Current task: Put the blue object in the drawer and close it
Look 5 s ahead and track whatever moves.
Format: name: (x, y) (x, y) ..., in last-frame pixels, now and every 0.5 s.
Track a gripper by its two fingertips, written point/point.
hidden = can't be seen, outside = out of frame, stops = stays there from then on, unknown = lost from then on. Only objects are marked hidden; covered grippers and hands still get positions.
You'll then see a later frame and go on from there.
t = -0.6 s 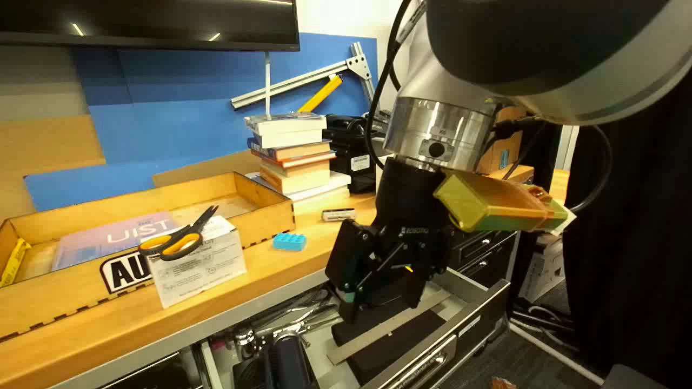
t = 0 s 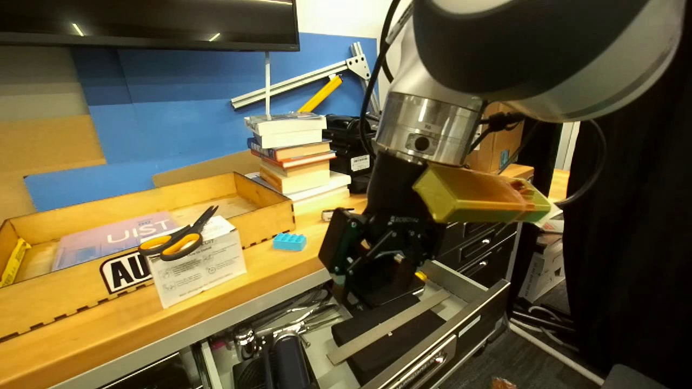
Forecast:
blue toy brick: (289, 242) (289, 242) (289, 242) (289, 242) (292, 241) (291, 257) (325, 298) (348, 346) (349, 349) (349, 349) hidden
wide black tool drawer: (362, 333) (362, 333) (362, 333) (362, 333) (362, 333) (362, 333) (362, 333) (362, 333) (362, 333) (362, 333) (346, 328)
gripper: (399, 287)/(341, 299) (350, 211)/(301, 220) (318, 214)/(275, 226) (306, 233)/(265, 245) (308, 232)/(274, 241) (295, 246)/(279, 249) (330, 287)/(312, 290) (365, 297)/(325, 299) (401, 317)/(350, 321) (463, 356)/(407, 379) (460, 358)/(410, 380)

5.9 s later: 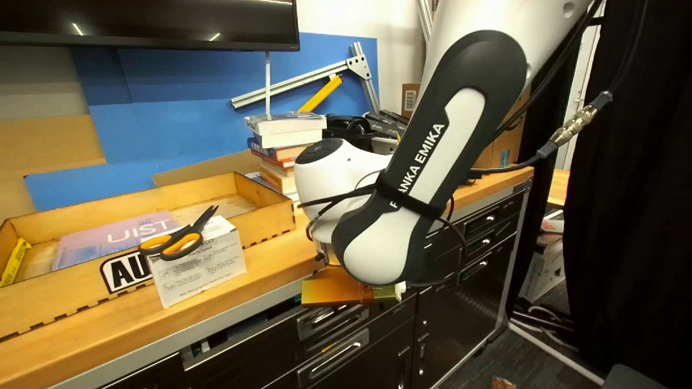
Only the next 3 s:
wide black tool drawer: (316, 320) (312, 313) (310, 311) (310, 310) stops
gripper: (379, 306)/(337, 310) (372, 297)/(325, 302) (359, 299)/(311, 308) (328, 311)/(284, 324) (319, 309)/(277, 326) (313, 315)/(268, 330) (300, 318)/(235, 342)

